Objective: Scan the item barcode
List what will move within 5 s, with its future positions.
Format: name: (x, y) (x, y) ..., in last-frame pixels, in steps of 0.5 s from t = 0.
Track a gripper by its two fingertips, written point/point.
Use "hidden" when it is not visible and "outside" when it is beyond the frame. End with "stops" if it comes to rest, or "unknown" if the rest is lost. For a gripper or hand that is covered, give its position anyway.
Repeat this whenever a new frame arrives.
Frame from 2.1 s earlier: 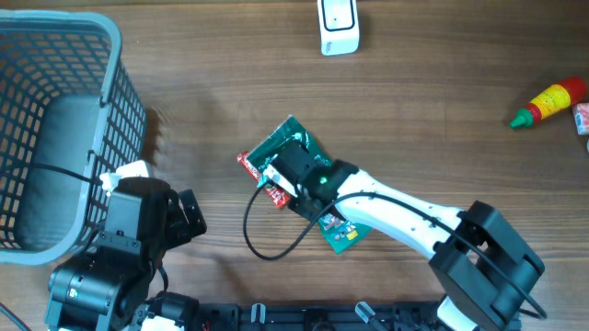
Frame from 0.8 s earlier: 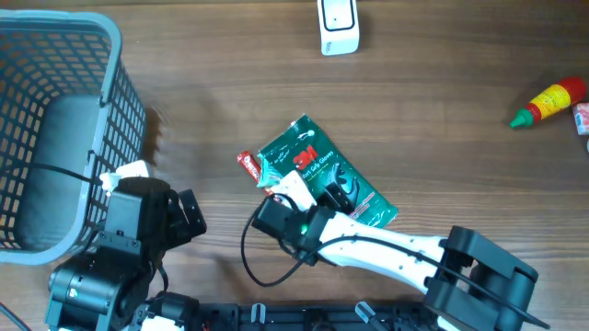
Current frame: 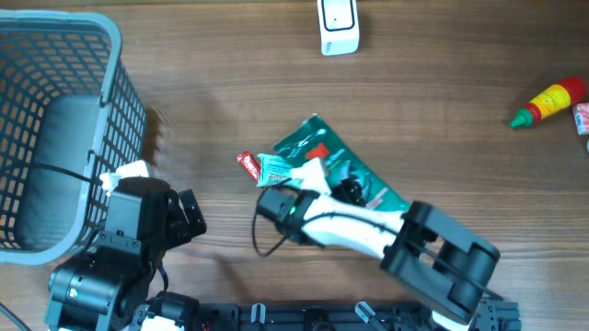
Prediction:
green 3M gloves package: (341, 178) (325, 176) (309, 173) (293, 173) (277, 174) (278, 170) (270, 180) (257, 190) (252, 194) (253, 194) (256, 190)
robot's right gripper: (332, 201)/(360, 188) (373, 196)/(374, 196) (315, 190)/(315, 190) (292, 202)/(292, 202) (288, 199)/(288, 199) (290, 180)/(290, 180) (294, 179)/(305, 179) (320, 174)/(347, 185) (287, 202)/(310, 203) (261, 211)/(287, 212) (252, 213)/(270, 217)

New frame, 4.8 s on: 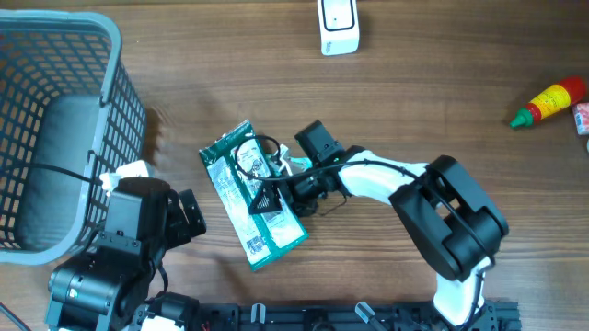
green 3M gloves package: (253, 195) (260, 181) (267, 168) (287, 167) (320, 188) (329, 201) (329, 201) (325, 192) (322, 174) (319, 159) (309, 67)
robot's right gripper: (250, 212)/(274, 216) (260, 216)/(261, 216) (262, 198)/(262, 198) (295, 198)/(295, 198) (329, 229)/(330, 228) (339, 245)/(339, 245) (339, 246)/(340, 246) (338, 243)/(338, 242) (327, 219)/(328, 219) (327, 218)/(327, 217) (347, 105)/(348, 104)

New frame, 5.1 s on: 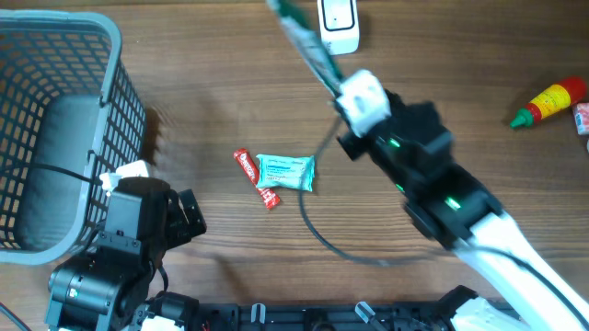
green 3M gloves package: (306, 44) (321, 19) (323, 4) (322, 2) (374, 16) (456, 61) (539, 106) (564, 123) (549, 121) stops
robot's right gripper: (338, 91)/(339, 90) (334, 38)/(335, 38) (328, 11)/(329, 10) (329, 10)/(329, 9) outside (548, 32)/(549, 32) (578, 93)/(582, 94) (569, 96)/outside (506, 33)/(545, 60) (394, 94)/(421, 128) (311, 158)/(341, 192)

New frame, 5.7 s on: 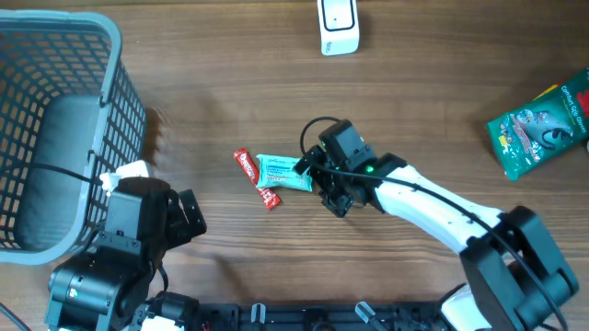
small teal wipes packet: (285, 172) (291, 179) (298, 186) (304, 193) (298, 198) (293, 202) (293, 207) (313, 209) (334, 212) (347, 217) (349, 225)
red stick sachet: (257, 178) (257, 183) (257, 187) stops
robot's right gripper: (295, 170)/(322, 200) (291, 174)/(311, 199) (290, 182)/(291, 182) (318, 202)/(319, 203) (308, 210)/(309, 211) (306, 212)/(306, 214) (314, 209)/(314, 210) (351, 198)/(351, 199) (352, 200)/(352, 201) (359, 208)/(359, 208) (359, 208)/(359, 208)

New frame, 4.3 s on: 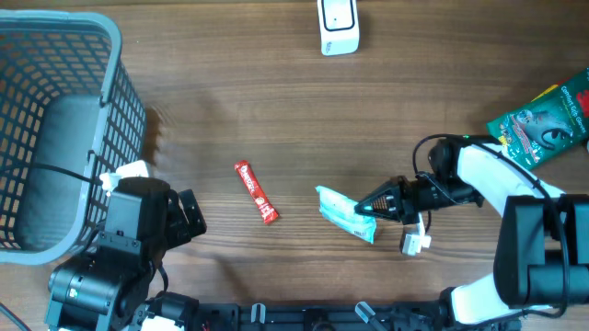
small teal wipes packet: (346, 214) (349, 222) (351, 229) (355, 240) (358, 252) (360, 215) (356, 124) (337, 58) (324, 22) (319, 31) (374, 53)
robot's right gripper: (357, 207)/(357, 208) (359, 208)/(359, 208) (363, 221)/(363, 222) (373, 243)/(373, 245) (380, 261)/(381, 262) (375, 225)/(376, 226) (368, 130)/(368, 130) (346, 79)/(347, 80) (333, 34)/(333, 34) (326, 39)/(326, 40) (363, 41)/(363, 42)

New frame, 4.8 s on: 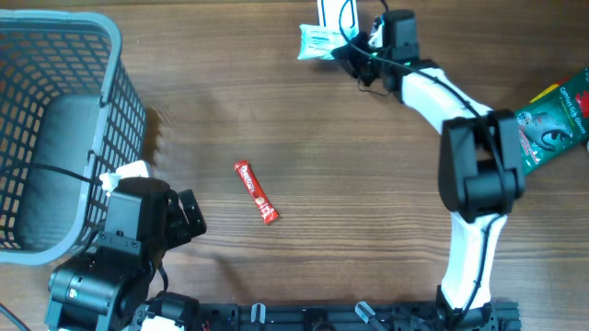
small teal wipes packet: (325, 42) (446, 69) (527, 119) (546, 158) (545, 166) stops
robot's right gripper: (335, 53)/(336, 54) (450, 56)/(450, 57) (569, 138)/(569, 139) (549, 148)/(549, 181) (521, 109)/(524, 156) (360, 117)/(397, 129) (272, 177)/(297, 168) (244, 198)/(268, 184) (232, 194)/(250, 184) (256, 183)/(256, 183) (237, 181)/(237, 181)

